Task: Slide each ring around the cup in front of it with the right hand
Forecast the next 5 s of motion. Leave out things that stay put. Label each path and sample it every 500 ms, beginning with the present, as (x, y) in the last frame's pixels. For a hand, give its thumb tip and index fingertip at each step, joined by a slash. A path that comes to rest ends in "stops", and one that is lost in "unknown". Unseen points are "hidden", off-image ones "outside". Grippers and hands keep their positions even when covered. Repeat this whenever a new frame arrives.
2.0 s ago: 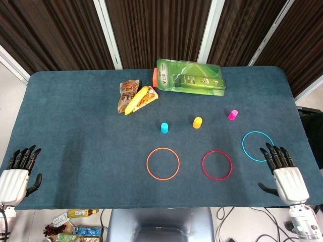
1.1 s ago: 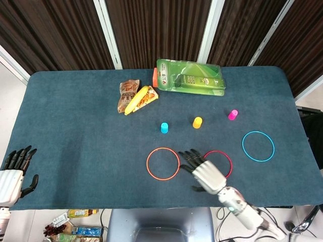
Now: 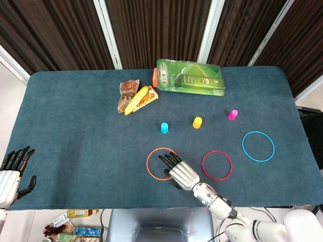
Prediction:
orange ring: (163, 164) (163, 164) (162, 165) (162, 164) (161, 159) (159, 140) (162, 133) (164, 134) stops
right robot hand: (170, 179)/(165, 170) (169, 177)/(165, 170) (168, 175)/(166, 171) (168, 173)/(167, 169) (168, 168)/(167, 163) (167, 153)/(166, 147) (169, 146)/(166, 138) (174, 146)/(165, 132) (206, 167)/(200, 154) (224, 181)/(218, 171) (221, 180)/(219, 175)

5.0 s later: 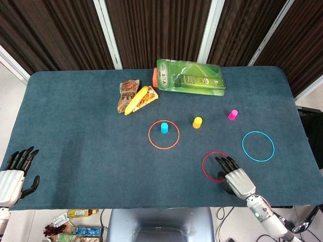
red ring: (217, 166) (216, 168) (218, 169) (217, 165) (212, 150) (204, 128) (196, 126) stops
left robot hand: (38, 176)/(38, 150) (38, 176)/(39, 150) (38, 176)/(38, 150) (38, 176)/(39, 150) (39, 176)/(39, 150) (38, 175)/(38, 149) (37, 174)/(36, 149) (38, 175)/(38, 149) (41, 176)/(41, 150) (44, 176)/(45, 151) (44, 176)/(45, 151)
right robot hand: (221, 180)/(219, 175) (221, 180)/(220, 175) (220, 180)/(219, 175) (219, 177)/(217, 170) (213, 163)/(212, 156) (205, 138)/(205, 131) (200, 140)/(197, 127) (220, 149)/(216, 127) (252, 166)/(252, 146) (266, 169)/(267, 159) (258, 164)/(259, 156)

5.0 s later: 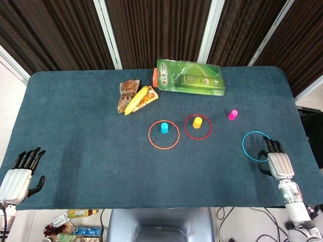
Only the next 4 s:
blue ring: (258, 146) (258, 146) (258, 147) (259, 148) (262, 147) (261, 144) (251, 128) (234, 116) (227, 118)
right robot hand: (258, 164)/(259, 156) (261, 163)/(261, 156) (261, 163)/(261, 157) (261, 163)/(261, 157) (261, 163)/(261, 157) (260, 161)/(260, 154) (250, 146)/(250, 139) (237, 131)/(237, 121) (235, 130)/(234, 114)

